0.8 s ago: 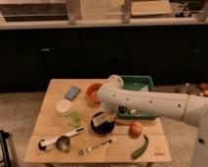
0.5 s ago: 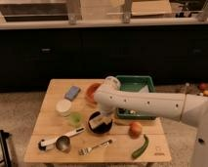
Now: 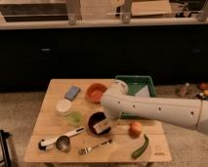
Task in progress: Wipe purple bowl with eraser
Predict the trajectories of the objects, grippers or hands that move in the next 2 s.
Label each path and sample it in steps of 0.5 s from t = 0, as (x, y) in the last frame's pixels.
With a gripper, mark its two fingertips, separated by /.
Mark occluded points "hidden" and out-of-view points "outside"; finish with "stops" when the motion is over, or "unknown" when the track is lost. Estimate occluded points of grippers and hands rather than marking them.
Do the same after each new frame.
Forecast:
beige eraser: (102, 126) (106, 122) (99, 119) (97, 123) (101, 126)
robot gripper: (110, 125)/(105, 120) (114, 122)/(109, 117) (107, 119)/(102, 114) (105, 123)/(101, 118) (109, 125)/(104, 120)

